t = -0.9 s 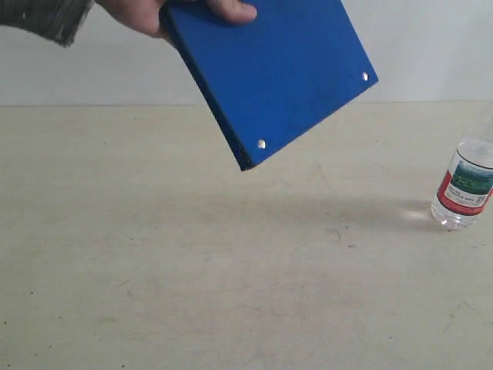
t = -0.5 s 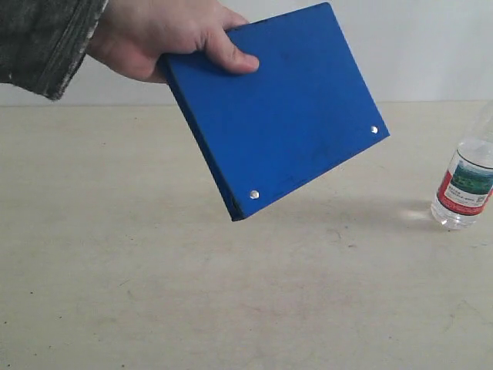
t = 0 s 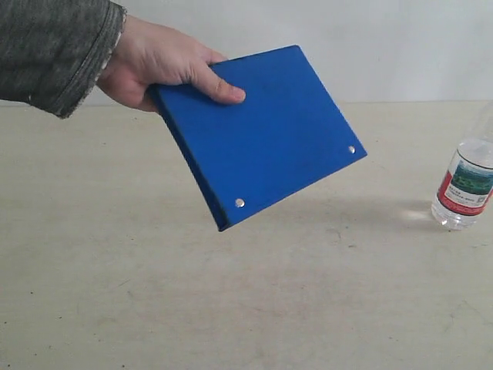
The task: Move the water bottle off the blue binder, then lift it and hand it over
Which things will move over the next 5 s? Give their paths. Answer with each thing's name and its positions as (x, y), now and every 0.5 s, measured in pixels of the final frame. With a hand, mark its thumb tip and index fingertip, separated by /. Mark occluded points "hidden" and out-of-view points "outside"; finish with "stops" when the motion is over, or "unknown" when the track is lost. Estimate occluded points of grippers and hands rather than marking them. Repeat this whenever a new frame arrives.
blue binder: (258, 136) (253, 139) (253, 128) (254, 118) (254, 90) (257, 67) (263, 75) (240, 73) (226, 100) (213, 128) (212, 124)
human hand: (245, 96)/(230, 62) (242, 102)/(249, 57) (244, 91)/(251, 44) (246, 79)/(253, 32) (247, 48)/(252, 15) (249, 21)/(252, 0) (249, 30)/(253, 0) (229, 34)/(232, 4) (221, 64)/(233, 24) (212, 94)/(235, 44) (209, 92)/(241, 38)

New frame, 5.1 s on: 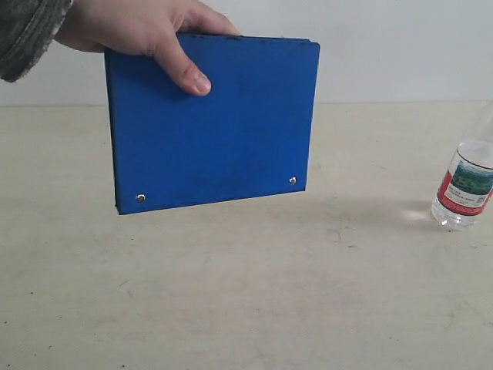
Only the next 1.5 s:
blue binder: (212, 122) (216, 123) (226, 135) (246, 134)
human hand: (208, 90)/(241, 35) (213, 89)/(242, 33) (222, 97)/(232, 45) (228, 81)/(203, 77)

